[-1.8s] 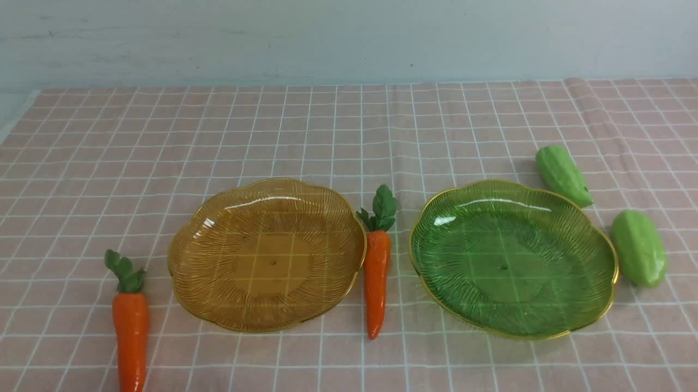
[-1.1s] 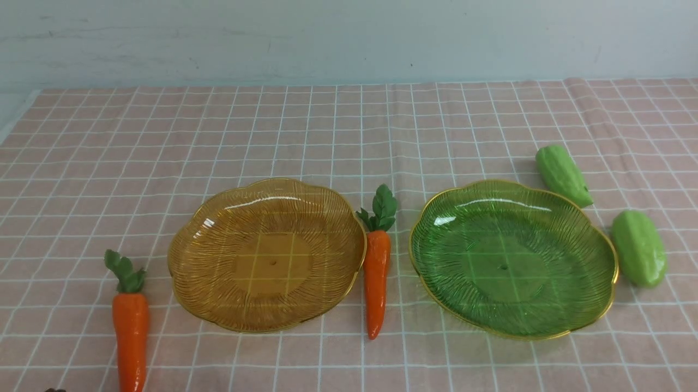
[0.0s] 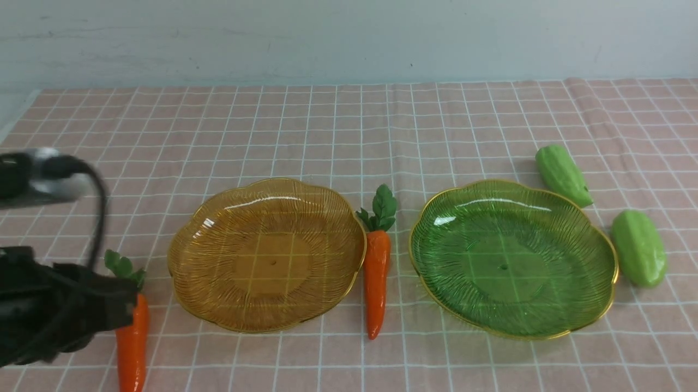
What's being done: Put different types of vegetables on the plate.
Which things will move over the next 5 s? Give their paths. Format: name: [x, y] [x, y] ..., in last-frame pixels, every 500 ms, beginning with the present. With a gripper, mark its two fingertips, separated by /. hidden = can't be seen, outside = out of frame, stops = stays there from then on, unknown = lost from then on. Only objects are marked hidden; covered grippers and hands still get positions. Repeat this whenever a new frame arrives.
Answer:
orange carrot with green leaves: [130, 321] [130, 321] [130, 321] [125, 322] [185, 204] [240, 234] [250, 251] stops
green gourd: [638, 248] [638, 248] [638, 248] [638, 248] [638, 248] [638, 248] [638, 248] [604, 232] [567, 215] [514, 244] [504, 250]
robot's left gripper: [133, 272]/[133, 272] [107, 337]/[108, 336] [111, 365]/[164, 360] [124, 375]/[142, 373] [146, 245]/[164, 244] [233, 246]/[261, 249] [211, 245]/[219, 246] [148, 216]/[148, 216] [156, 242]/[156, 242] [173, 262]/[173, 262] [167, 274]/[167, 274]
robot's right gripper: outside outside outside outside outside outside [634, 208]/[673, 214] [616, 239]/[652, 244] [551, 195]/[586, 201] [485, 223]/[525, 221] [541, 134]/[586, 135]

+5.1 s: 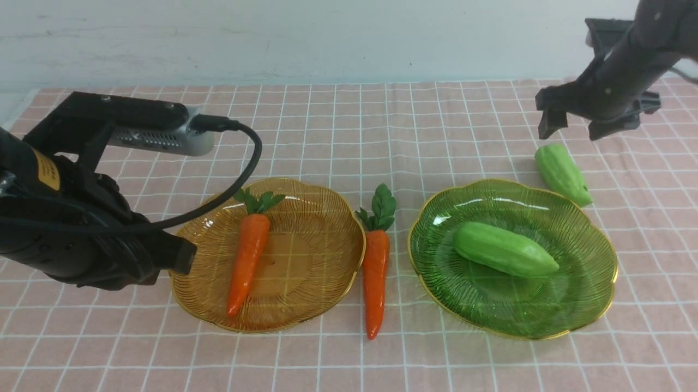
orange carrot with green leaves: [376, 259] [376, 259] [376, 259] [376, 259] [376, 259] [376, 259] [376, 259] [376, 259] [394, 257] [386, 226] [283, 200]
green gourd: [563, 175] [574, 148] [629, 45] [587, 221] [558, 245] [543, 232] stops
robot's left gripper: [166, 275]/[166, 275] [160, 292]/[160, 292] [168, 292]/[168, 292] [275, 349]/[275, 349] [355, 377]/[366, 383] [381, 346]/[423, 366] [372, 334]/[411, 349] [375, 327]/[414, 340] [381, 331]/[412, 343] [377, 333]/[387, 337] [263, 267]/[275, 268]
robot's right gripper: [533, 148]/[576, 148] [558, 116]/[589, 116] [582, 60]/[617, 61] [553, 220]/[583, 220] [544, 224]/[581, 225] [575, 157]/[619, 160] [611, 127]/[659, 125] [608, 130]/[655, 128] [607, 131]/[654, 128] [607, 131]/[654, 128] [601, 129]/[647, 127]

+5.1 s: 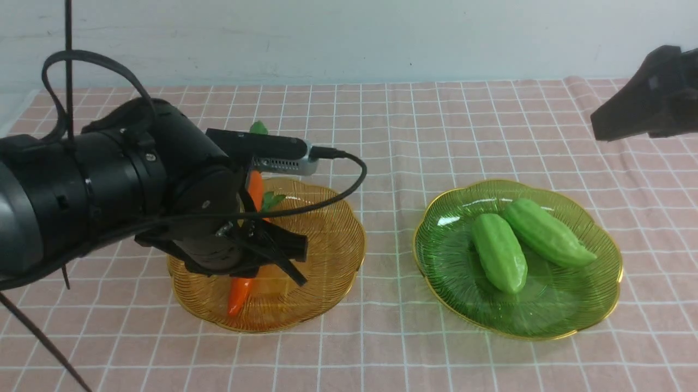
orange carrot with green leaves: [251, 196] [296, 257] stops
robot's left gripper: [248, 273]/[260, 274] [257, 277]/[301, 285] [227, 213]/[227, 213] [94, 286]/[94, 286] [80, 275]/[80, 275] [59, 326]/[59, 326] outside stops
robot's right gripper: [598, 123]/[643, 123] outside outside outside outside outside outside outside outside outside outside

